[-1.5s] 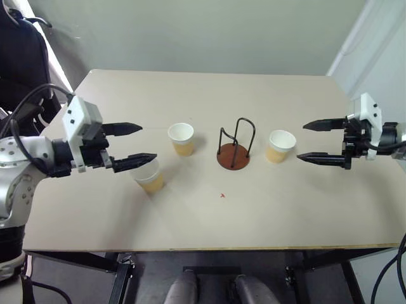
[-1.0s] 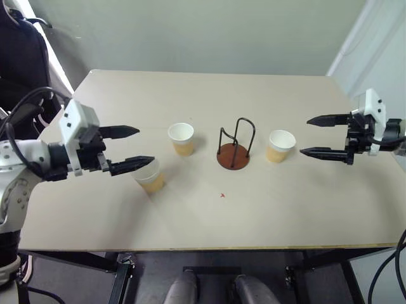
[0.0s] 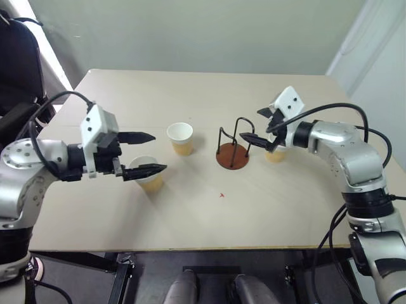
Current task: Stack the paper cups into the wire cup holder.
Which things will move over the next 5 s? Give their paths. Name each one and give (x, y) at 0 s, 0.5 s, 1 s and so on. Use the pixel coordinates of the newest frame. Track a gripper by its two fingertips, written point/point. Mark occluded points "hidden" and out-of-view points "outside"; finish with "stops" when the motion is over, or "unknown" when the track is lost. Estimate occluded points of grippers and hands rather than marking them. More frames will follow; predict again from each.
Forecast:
wire cup holder with wooden base: (233, 146) (233, 146) (233, 146) (233, 146) (225, 158) (217, 188) stops
left gripper: (156, 138)/(167, 166) (155, 141)/(167, 169) (154, 144)/(167, 172) (154, 146)/(167, 174) (153, 145)/(167, 173) (154, 146)/(168, 174) (151, 148)/(165, 176) (153, 148)/(166, 176) (161, 147)/(169, 181) (157, 151)/(167, 186) (154, 152)/(165, 186)
right gripper: (256, 111)/(239, 134) (246, 120)/(229, 142) (235, 128)/(219, 149) (228, 139)/(221, 149) (220, 156)/(219, 162) (216, 191)/(218, 197) (221, 192)/(225, 204) (233, 172)/(242, 204) (291, 116)/(284, 144) (271, 130)/(267, 156) (273, 143)/(271, 165)

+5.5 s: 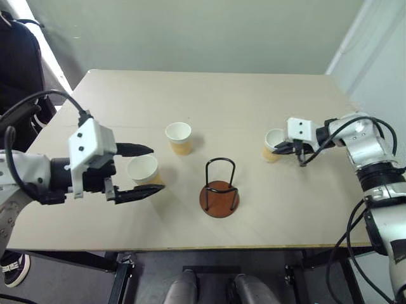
wire cup holder with wooden base: (219, 190) (219, 190) (219, 190) (219, 190) (219, 190) (217, 191) (221, 191) (222, 191) (225, 191) stops
tan and white paper cup: (275, 146) (251, 130) (218, 160) (223, 167) (219, 183) (218, 187) (222, 188) (224, 188) (227, 188) stops
tan and white paper cup: (145, 174) (143, 174) (145, 174) (145, 174) (144, 174) (142, 175) (148, 170) (155, 157) (226, 129) (225, 155) (225, 163)
tan and white paper cup: (180, 139) (178, 139) (179, 139) (179, 139) (178, 139) (177, 139) (181, 139) (184, 138) (185, 139) (188, 139) hidden
left gripper: (154, 151)/(166, 186) (154, 149)/(166, 183) (156, 149)/(167, 182) (156, 149)/(167, 183) (151, 153)/(160, 186) (139, 163)/(144, 194) (147, 162)/(148, 178) (154, 157)/(157, 164) (216, 130)/(222, 143) (218, 158)/(220, 167) (219, 168)/(219, 178)
right gripper: (274, 147)/(271, 153) (260, 129)/(254, 138) (229, 158)/(225, 169) (233, 160)/(233, 173) (250, 158)/(257, 177) (295, 138)/(301, 165) (298, 139)/(305, 172) (300, 135)/(304, 169) (305, 132)/(306, 167) (307, 132)/(304, 167) (306, 132)/(303, 167)

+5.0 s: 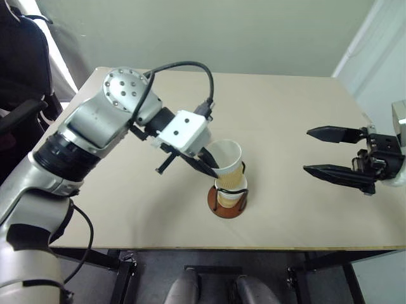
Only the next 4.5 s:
tan and white paper cup: (225, 163) (229, 179) (233, 183) (236, 184) (238, 182) (238, 182) (236, 180) (236, 180) (236, 180) (232, 180)
tan and white paper cup: hidden (188, 139) (191, 139) (193, 139) (197, 134) (244, 102) (236, 152) (233, 155) (239, 170) (233, 174)
left gripper: (219, 168)/(219, 178) (231, 137)/(216, 168) (208, 128)/(206, 154) (199, 135)/(201, 151) (200, 132)/(204, 141) (236, 99)/(245, 117) (235, 155)/(237, 166) (233, 158)/(234, 168) (239, 167)/(228, 180) (211, 122)/(204, 151)
right gripper: (306, 132)/(303, 167) (307, 131)/(304, 166) (305, 131)/(301, 166) (304, 132)/(300, 166) (306, 134)/(301, 168) (311, 130)/(304, 163) (319, 132)/(313, 168) (324, 136)/(315, 172) (327, 136)/(317, 172) (322, 148)/(312, 178)

